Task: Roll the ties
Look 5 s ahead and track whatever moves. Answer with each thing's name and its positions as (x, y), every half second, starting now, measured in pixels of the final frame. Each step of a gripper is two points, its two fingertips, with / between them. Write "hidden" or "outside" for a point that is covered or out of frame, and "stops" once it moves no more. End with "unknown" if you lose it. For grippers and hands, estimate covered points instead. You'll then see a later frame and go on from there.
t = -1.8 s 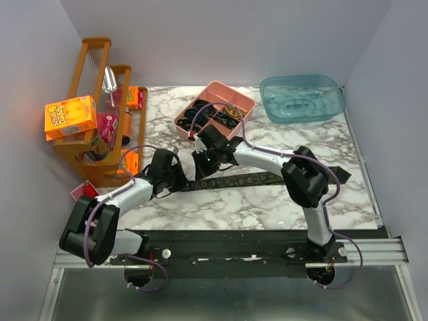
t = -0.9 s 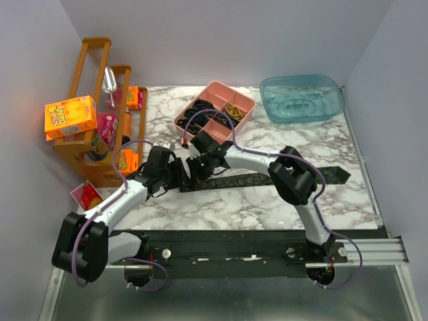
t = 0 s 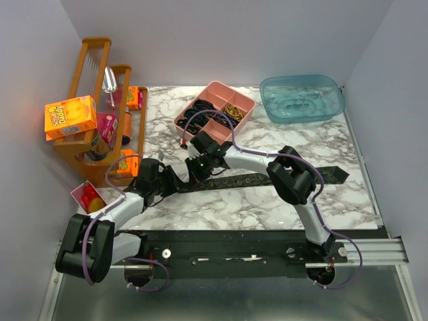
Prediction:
dark patterned necktie: (265, 179) (264, 179) (261, 179) (261, 179) (261, 179) (258, 179) stops
robot's left gripper: (179, 188)/(186, 185) (183, 186)/(183, 186) (182, 180)/(182, 180) (183, 180)/(184, 180) (184, 179)/(184, 179) (178, 176)/(178, 176) (171, 177)/(171, 177) (170, 179)/(170, 179) (174, 180)/(174, 180) (183, 182)/(184, 183) (187, 181)/(192, 183)
robot's right gripper: (190, 186)/(190, 186) (190, 186)/(190, 186) (189, 186)/(189, 186) (188, 186)/(188, 186) (187, 186)/(187, 186) (186, 185)/(186, 185) (188, 181)/(188, 181) (207, 167)/(207, 167) (211, 171)/(211, 171) stops

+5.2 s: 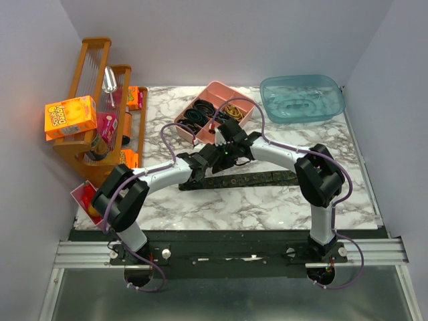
robot's left gripper: (189, 183)/(195, 184) (188, 178)/(201, 179) (171, 178)/(187, 173) (172, 184)/(184, 177) (173, 187)/(184, 180) (177, 183)/(184, 179) (181, 180)/(182, 180) (184, 179)/(184, 179) stops
robot's right gripper: (213, 172)/(213, 172) (212, 173)/(212, 173) (199, 173)/(199, 173) (191, 181)/(191, 181) (191, 184)/(191, 184) stops

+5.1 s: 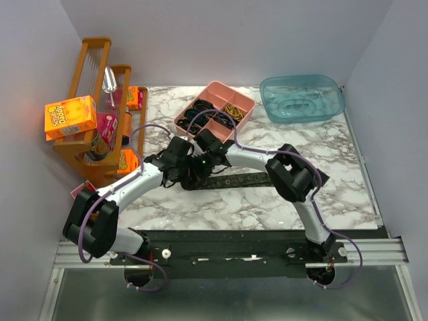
robot's left gripper: (185, 178)/(186, 178) (177, 181)/(178, 181) (179, 183)/(181, 183) (186, 187)/(187, 187) (186, 184)/(200, 186) (183, 175)/(203, 176) (168, 183)/(185, 176) (169, 187)/(182, 177) (172, 190)/(183, 181) (176, 189)/(183, 184) (184, 186)/(185, 185)
robot's right gripper: (189, 185)/(189, 185) (204, 167)/(204, 167) (214, 167)/(214, 167) (215, 169)/(215, 169) (215, 169)/(215, 169) (212, 171)/(212, 171) (189, 177)/(189, 177) (187, 185)/(187, 185) (188, 188)/(188, 188) stops

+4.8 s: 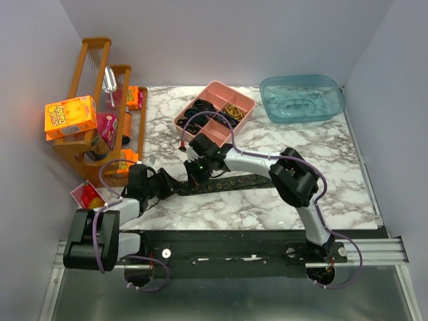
dark patterned necktie: (248, 181) (248, 181) (248, 182) (247, 182) (247, 183) (247, 183) (247, 183) (245, 183) (243, 181) (241, 181) (238, 182)
robot's left gripper: (180, 188)/(185, 185) (185, 185)/(187, 184) (185, 185)/(187, 184) (183, 185)/(185, 185) (182, 182)/(184, 182) (183, 182)/(185, 182) (185, 182)/(188, 182) (182, 181)/(185, 181) (181, 178)/(183, 178) (180, 176)/(182, 176) (173, 180)/(175, 181)
robot's right gripper: (189, 189)/(189, 189) (190, 188)/(190, 188) (191, 188)/(191, 188) (191, 188)/(191, 188) (193, 189)/(193, 189) (194, 189)/(194, 189) (191, 190)/(191, 190) (191, 189)/(191, 189) (191, 184)/(191, 184) (198, 182)/(198, 182) (218, 175)/(218, 175)

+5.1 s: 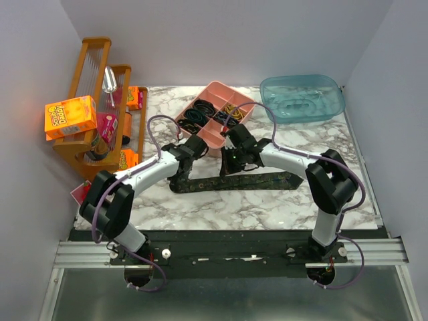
robot's left gripper: (173, 180)/(175, 180) (182, 184)/(184, 185) (184, 183)/(194, 187) (185, 172)/(203, 174) (166, 182)/(183, 175) (164, 184)/(178, 175) (169, 187)/(180, 178) (180, 190)/(188, 184) (186, 187)/(188, 186) (184, 184)/(185, 183) (182, 179)/(184, 179)
robot's right gripper: (220, 175)/(220, 175) (223, 173)/(223, 173) (223, 173)/(223, 173) (221, 173)/(221, 173) (190, 170)/(190, 170) (184, 182)/(184, 182) (189, 186)/(189, 186) (192, 188)/(192, 188) (192, 188)/(192, 188) (192, 186)/(192, 186) (195, 186)/(195, 186)

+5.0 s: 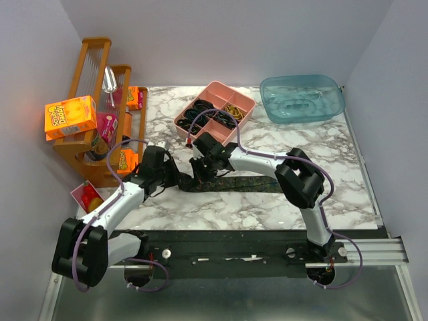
robot's left gripper: (182, 179)/(184, 179) (182, 180)/(185, 179) (183, 180)/(185, 179) (184, 179)/(186, 179) (178, 182)/(181, 182) (173, 183)/(176, 184) (179, 184)/(181, 185) (183, 185)/(186, 187) (188, 184)/(202, 188) (176, 178)/(195, 177) (166, 188)/(180, 178)
robot's right gripper: (195, 186)/(195, 186) (195, 187)/(195, 187) (192, 189)/(192, 189) (190, 189)/(190, 189) (198, 183)/(198, 183) (210, 175)/(210, 175) (214, 175)/(214, 175) (215, 175)/(215, 175) (215, 174)/(215, 174) (210, 175)/(210, 175) (188, 178)/(188, 178)

